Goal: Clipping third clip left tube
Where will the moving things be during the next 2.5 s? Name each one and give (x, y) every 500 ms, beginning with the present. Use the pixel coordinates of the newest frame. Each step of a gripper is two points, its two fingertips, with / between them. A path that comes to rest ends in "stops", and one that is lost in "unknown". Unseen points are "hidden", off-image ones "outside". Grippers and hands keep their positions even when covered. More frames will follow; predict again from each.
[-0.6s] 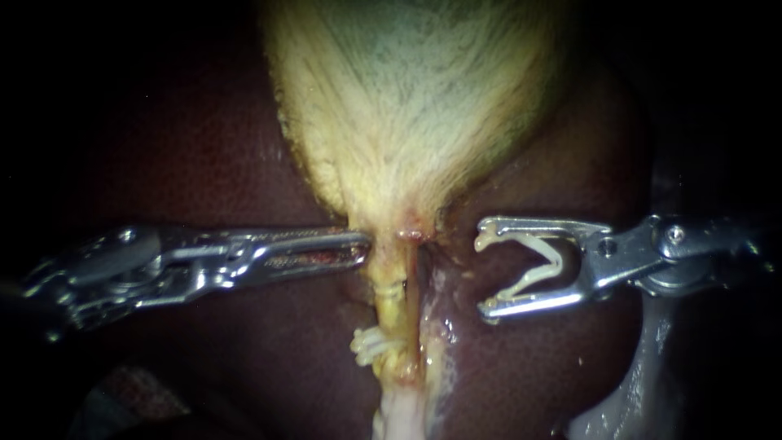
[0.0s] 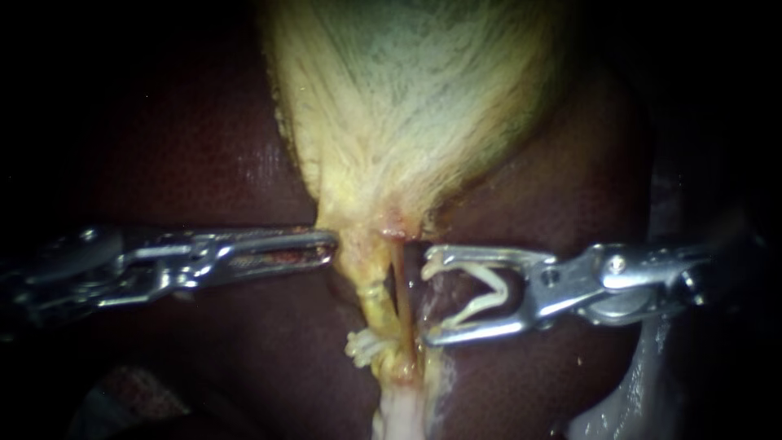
white surgical clip: (467, 297) (427, 304) (388, 311) (361, 314) (353, 311) (345, 308)
yellowish cystic duct: (375, 297) (368, 298) (360, 299) stops
left gripper: (337, 238)/(332, 259) (330, 241)/(325, 263) (323, 244)/(318, 267) stops
right gripper: (426, 253)/(426, 340) (390, 263)/(388, 346) (353, 273)/(350, 352) (328, 279)/(324, 353) (320, 281)/(315, 346) (312, 282)/(307, 340)

